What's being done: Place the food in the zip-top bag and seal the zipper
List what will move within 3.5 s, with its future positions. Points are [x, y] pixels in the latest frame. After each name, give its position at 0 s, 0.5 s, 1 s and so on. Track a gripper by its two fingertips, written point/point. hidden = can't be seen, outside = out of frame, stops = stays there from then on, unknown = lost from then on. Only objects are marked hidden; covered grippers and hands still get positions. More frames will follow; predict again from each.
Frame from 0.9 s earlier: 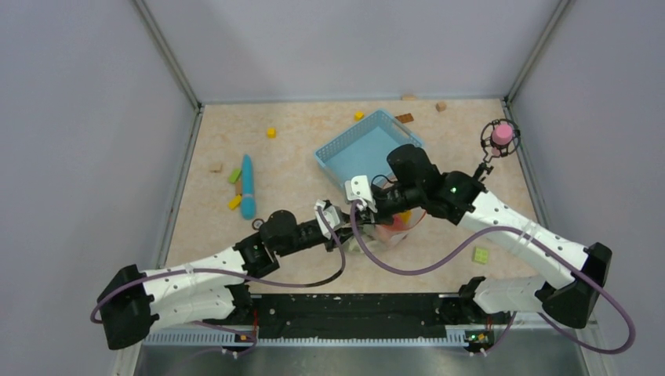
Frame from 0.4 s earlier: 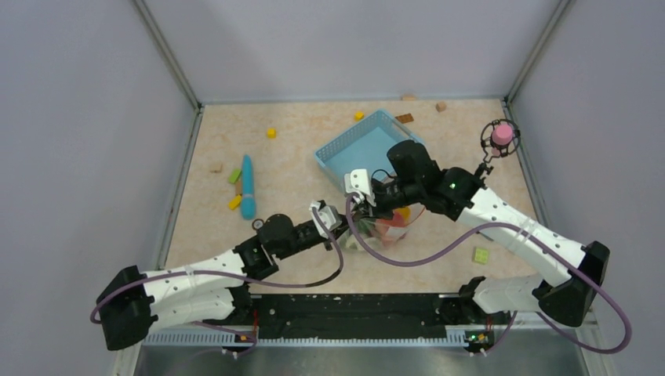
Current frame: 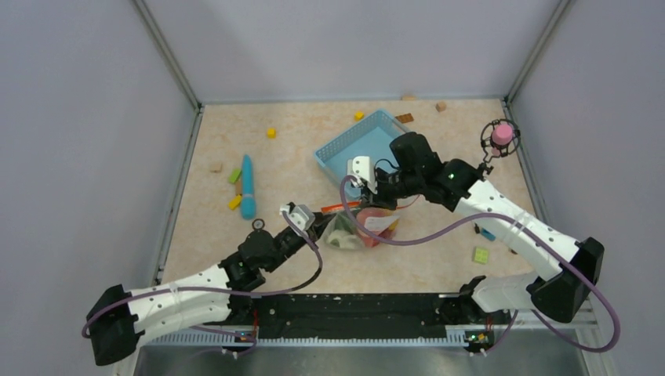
clear zip-top bag with red zipper and toy food: [361, 224] [332, 216] [332, 217] [340, 228] [361, 228] [395, 215] [410, 209] [410, 209]
robot's left gripper: [334, 211]/[334, 211] [292, 197]/[292, 197] [284, 196]/[284, 196] [297, 205]/[297, 205] [291, 212]/[319, 207] [271, 200]/[301, 190] [260, 204]/[290, 191] unknown
robot's right gripper: [361, 202]/[361, 201] [377, 185]/[377, 184] [376, 181]/[377, 180] [392, 202]/[392, 202] [420, 204]/[422, 204] [461, 212]/[480, 221] [452, 196]/[485, 211] unknown

